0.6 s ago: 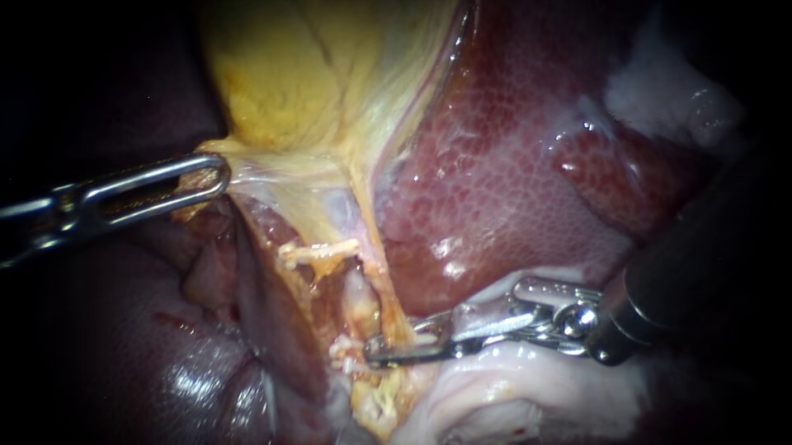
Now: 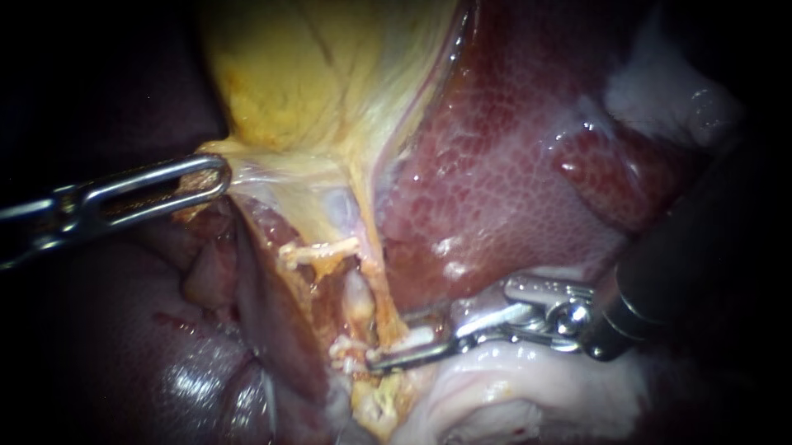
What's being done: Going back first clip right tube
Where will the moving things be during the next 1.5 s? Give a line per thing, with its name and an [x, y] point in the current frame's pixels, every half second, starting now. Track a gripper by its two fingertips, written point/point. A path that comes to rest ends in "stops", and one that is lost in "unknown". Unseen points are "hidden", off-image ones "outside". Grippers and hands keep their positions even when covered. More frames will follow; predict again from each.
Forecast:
white surgical clip: [400, 344] [395, 325] [395, 325] [403, 328]
yellow gallbladder: [332, 96] [334, 98] [335, 99] [350, 105]
left gripper: [228, 171]/[224, 179] [230, 173]/[226, 182] [233, 176]/[229, 184] [280, 204]/[276, 213]
right gripper: [372, 350]/[370, 367] [394, 287]/[391, 350] [462, 242]/[471, 318] [490, 197]/[501, 276]

